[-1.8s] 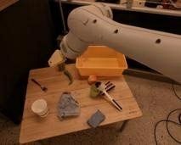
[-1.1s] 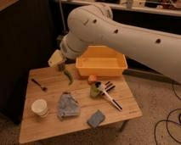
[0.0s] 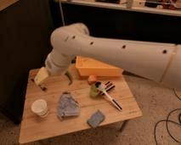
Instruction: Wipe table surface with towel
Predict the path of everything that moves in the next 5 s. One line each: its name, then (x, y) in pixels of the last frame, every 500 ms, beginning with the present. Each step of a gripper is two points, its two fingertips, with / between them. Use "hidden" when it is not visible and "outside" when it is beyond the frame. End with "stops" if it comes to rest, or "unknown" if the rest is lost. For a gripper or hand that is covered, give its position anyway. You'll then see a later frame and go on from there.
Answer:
blue-gray towel: (68, 107) (68, 107) (68, 107) (68, 107) (68, 107) (68, 107) (68, 107) (69, 107) (69, 107) (70, 107) (74, 108)
robot's right gripper: (36, 84)/(59, 73) (25, 111)/(48, 99) (28, 118)/(50, 106) (32, 115)/(54, 104) (49, 105)/(69, 97) (54, 103)/(74, 95) (52, 108)/(71, 98) (55, 113)/(73, 102) (59, 110)/(77, 102) (61, 109)/(73, 104) (67, 107)/(69, 107)

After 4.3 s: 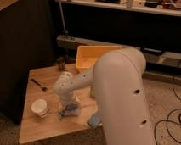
blue-gray towel: (69, 107) (72, 107) (76, 108) (76, 107) (74, 105) (60, 106) (55, 107) (55, 109) (56, 111) stops
bunch of dark red grapes: (68, 99) (68, 99) (68, 99) (68, 99) (68, 99) (64, 97) stops
robot's right gripper: (60, 109)/(76, 102) (65, 108)/(71, 106) (69, 106)/(71, 106) (77, 105)/(78, 105) (72, 103)/(73, 103) (52, 107)/(61, 103) (42, 108)/(59, 100) (47, 109)/(64, 100) (48, 112)/(64, 102) (43, 122)/(60, 109) (46, 120)/(62, 106)

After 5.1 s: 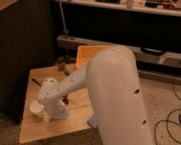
blue-gray towel: (56, 111) (56, 111) (53, 111) (55, 111) (66, 110) (73, 109) (79, 108) (82, 108) (72, 103) (65, 101) (66, 105)
bunch of dark red grapes: (63, 97) (63, 97) (63, 98) (63, 98) (63, 97) (63, 97) (63, 96) (63, 96) (62, 96) (60, 96) (59, 96)
robot's right gripper: (45, 121)/(62, 106) (45, 119)/(60, 108) (50, 116)/(55, 112) (57, 113)/(58, 113) (70, 113)/(71, 112) (83, 110)/(84, 110) (86, 110)/(87, 109) (86, 109)/(87, 109) (75, 101)/(76, 100) (67, 102)/(68, 101) (67, 107)/(68, 106)

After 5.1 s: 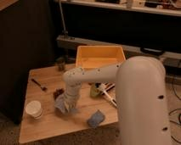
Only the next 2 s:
blue-gray towel: (66, 106) (70, 116) (81, 111) (80, 104) (79, 103)
robot's right gripper: (68, 109)/(69, 108) (73, 118)/(74, 118) (83, 112)/(84, 112) (82, 108)/(83, 108) (81, 107)/(82, 107)

